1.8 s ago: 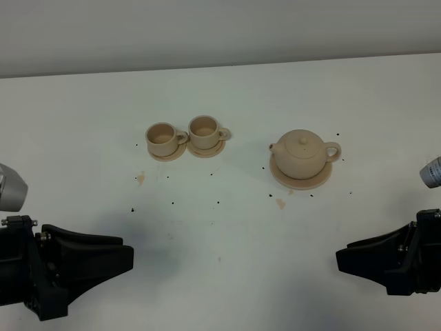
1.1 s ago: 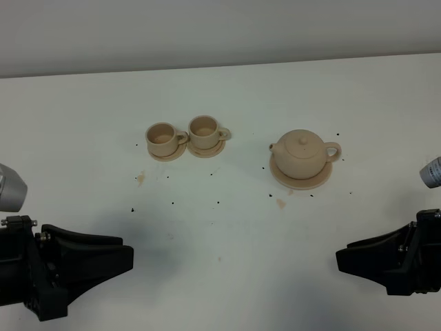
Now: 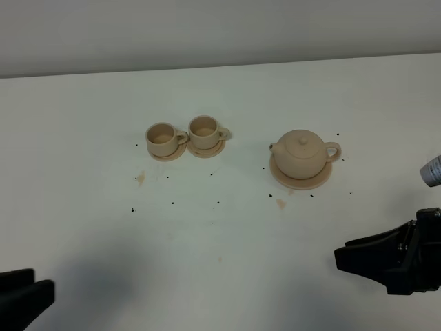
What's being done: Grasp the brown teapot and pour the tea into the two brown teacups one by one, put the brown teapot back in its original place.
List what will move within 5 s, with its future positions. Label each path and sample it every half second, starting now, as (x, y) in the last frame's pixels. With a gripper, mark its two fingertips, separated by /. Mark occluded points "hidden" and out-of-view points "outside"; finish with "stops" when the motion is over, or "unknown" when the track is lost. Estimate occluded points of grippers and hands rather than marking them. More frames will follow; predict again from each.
right gripper: (336, 259)/(346, 250) (333, 253)/(343, 244) (332, 245)/(342, 236) (346, 181)/(359, 173) (353, 132)/(368, 121) (344, 126)/(353, 109) (356, 131)/(356, 114) (340, 136)/(336, 121) (326, 148)/(321, 134) (329, 153)/(324, 138) (329, 152)/(325, 140)

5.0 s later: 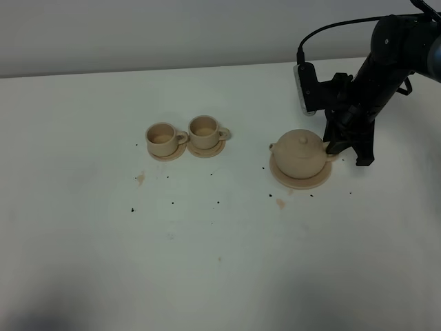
right gripper: (329, 152)/(325, 140) (329, 151)/(326, 140) (329, 150)/(326, 141) (329, 151)/(327, 142) (330, 154)/(328, 143) (332, 154)/(327, 138) (334, 146)/(328, 130) (334, 151)/(328, 137) (331, 151)/(326, 140) stops

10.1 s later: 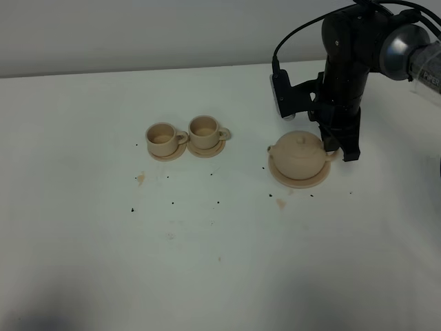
brown teapot: (300, 155) (295, 155) (285, 127) (272, 105) (254, 105) (244, 102) (237, 101) (240, 105) (241, 113) (242, 112) (237, 110)
right gripper: (329, 150)/(326, 142) (323, 150)/(321, 142) (314, 127)/(311, 119) (301, 109)/(299, 100) (280, 107)/(279, 99) (268, 105)/(266, 97) (262, 104)/(260, 97) (265, 106)/(264, 99) (266, 112)/(265, 105) (266, 110)/(264, 103) (262, 108)/(260, 100)

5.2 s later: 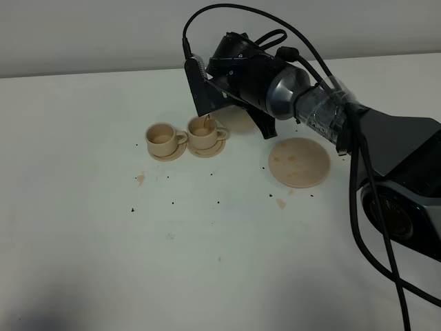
brown teapot: (236, 110) (234, 106) (234, 103) (233, 102) (233, 101) (231, 99) (229, 97) (229, 97) (228, 96) stops
right gripper: (260, 107)/(258, 99) (258, 103)/(256, 95) (257, 99)/(256, 91) (256, 97)/(254, 90) (255, 96)/(254, 89) (252, 93)/(251, 86) (249, 90)/(248, 83) (249, 89)/(247, 82) (248, 88)/(247, 81) (247, 85)/(246, 78) (247, 84)/(245, 77)

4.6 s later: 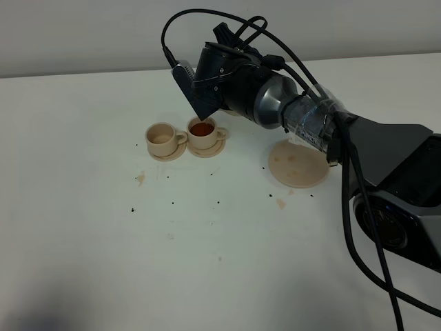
brown teapot: (227, 94) (227, 94) (227, 94) (225, 93) (220, 94) (186, 100) (178, 95) (189, 94) (187, 95) stops
right gripper: (247, 84)/(245, 77) (247, 84)/(245, 77) (246, 84)/(245, 78) (245, 85)/(243, 78) (240, 87)/(239, 80) (205, 91)/(204, 85) (196, 84)/(195, 77) (207, 83)/(206, 77) (204, 83)/(204, 76) (203, 84)/(203, 77) (201, 82)/(200, 75)

